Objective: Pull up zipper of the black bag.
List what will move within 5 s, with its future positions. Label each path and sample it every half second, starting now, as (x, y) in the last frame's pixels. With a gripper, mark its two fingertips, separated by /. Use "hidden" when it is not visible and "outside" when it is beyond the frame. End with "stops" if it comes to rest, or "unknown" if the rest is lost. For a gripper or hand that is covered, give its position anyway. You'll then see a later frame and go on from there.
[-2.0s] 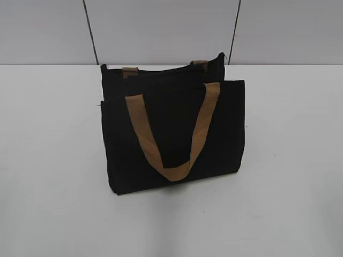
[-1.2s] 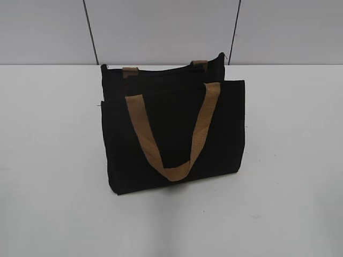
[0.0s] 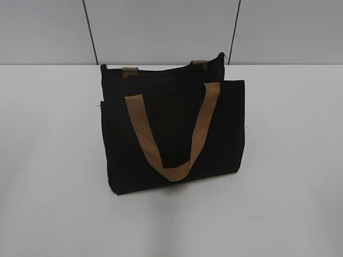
robot's left gripper: outside outside/(10, 43) (57, 104)/(77, 120) (90, 134)/(106, 150) (109, 125)/(122, 141) (115, 133)/(123, 143) (118, 134)/(122, 139) (118, 136)/(119, 137) (99, 106)/(100, 106) (84, 70)/(85, 70) (85, 72)/(85, 72)

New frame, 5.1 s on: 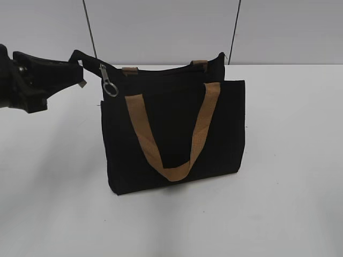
robot's left gripper: (85, 71)/(85, 72) (86, 70)/(87, 70) (86, 70)/(87, 70) (86, 69)/(87, 70) (87, 68)/(88, 69) (87, 68)/(88, 68) (86, 56)/(87, 57) stops
robot's right gripper: outside outside outside outside (259, 102)/(278, 89) (123, 100)/(143, 87) (105, 106)/(124, 94) (104, 93)/(122, 82) (108, 93)/(117, 88) (107, 94)/(112, 91) (108, 93)/(108, 93)

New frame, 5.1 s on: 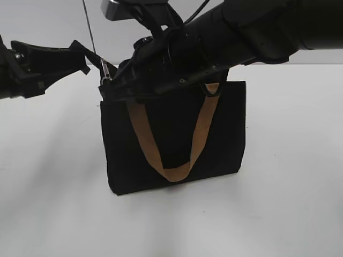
black tote bag with brown handles: (171, 126) (170, 126) (169, 126) (168, 124) (161, 125) (160, 125) (158, 130) stops
robot's left gripper: (86, 56)/(86, 57) (78, 49)/(79, 49) (70, 48)/(71, 48) (66, 45)/(67, 46) (57, 39)/(58, 40) (57, 39)/(58, 40) (45, 36)/(62, 43) outside outside/(11, 158) outside/(1, 132) outside
robot's right gripper: (108, 93)/(108, 93) (122, 80)/(122, 80) (145, 89)/(145, 89) (184, 83)/(184, 83) (210, 78)/(210, 78) (219, 71)/(219, 71) (210, 78)/(229, 75) (236, 88)/(259, 81) (286, 107)/(315, 100) outside outside

